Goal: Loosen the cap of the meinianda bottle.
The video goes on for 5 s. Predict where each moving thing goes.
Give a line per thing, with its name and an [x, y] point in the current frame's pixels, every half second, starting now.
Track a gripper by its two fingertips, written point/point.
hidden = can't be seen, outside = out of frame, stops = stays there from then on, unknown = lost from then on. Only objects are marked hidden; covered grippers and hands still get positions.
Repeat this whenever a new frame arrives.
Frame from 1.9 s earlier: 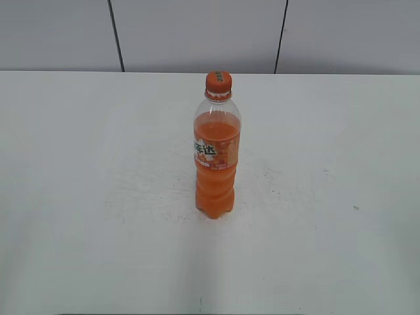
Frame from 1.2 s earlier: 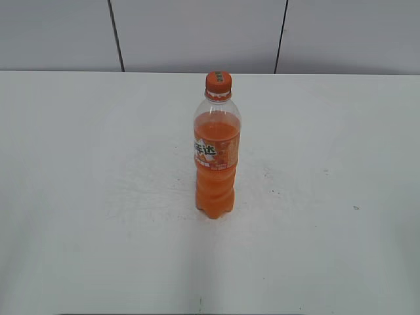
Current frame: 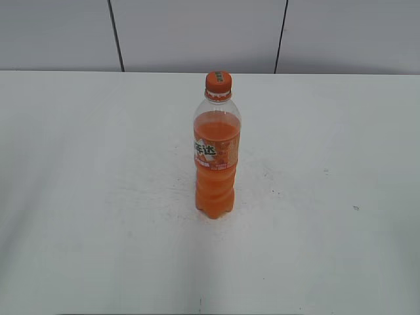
robot's left gripper: outside outside [13, 19]/[47, 26] [79, 66]/[97, 89] [111, 106]/[123, 136] [165, 136]/[168, 168] [214, 162]/[215, 193] [236, 161]/[239, 191] [240, 165]/[243, 185] stops

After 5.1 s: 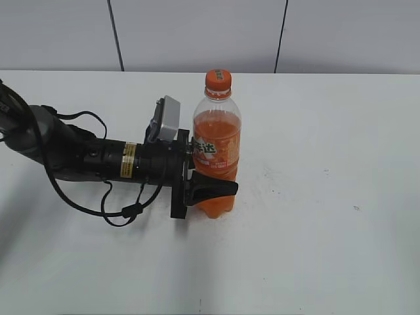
robot's right gripper: outside outside outside [418, 39]/outside [281, 14]/[321, 29] [213, 53]/[255, 64] [197, 71]/[237, 79] [194, 79]/[232, 86] [202, 84]/[228, 88] [205, 87]/[226, 87] [204, 95]/[214, 82]

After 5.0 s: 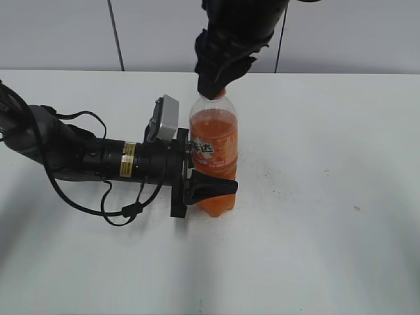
orange bottle cap: [213, 81] [212, 81] [218, 67] [266, 48] [392, 76] hidden hidden [385, 210] stops
robot's left gripper: [241, 165]/[243, 184] [241, 166]/[243, 186] [241, 167]/[243, 186] [241, 167]/[243, 186] [241, 167]/[243, 186] [241, 167]/[243, 186] [241, 166]/[243, 186] [241, 166]/[243, 186] [241, 166]/[243, 189] [242, 157]/[243, 189] [248, 97]/[249, 135]
robot's right gripper: [205, 95]/[214, 82] [208, 97]/[210, 81] [210, 81]/[211, 63] [244, 51]/[256, 38] [389, 109]/[406, 106] [404, 184]/outside [378, 208]/[393, 209] [377, 213]/[401, 213] [379, 196]/[405, 197] [385, 178]/[412, 180] [390, 170]/[418, 172]

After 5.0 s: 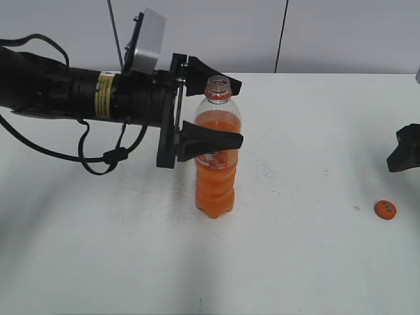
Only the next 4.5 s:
robot's left gripper: [248, 97]/[249, 135] [239, 8]/[242, 52] outside [48, 51]/[89, 60] outside/[16, 129] outside outside stops
robot's right gripper: [390, 170]/[418, 172] [402, 154]/outside [413, 147]/outside outside outside outside outside stops

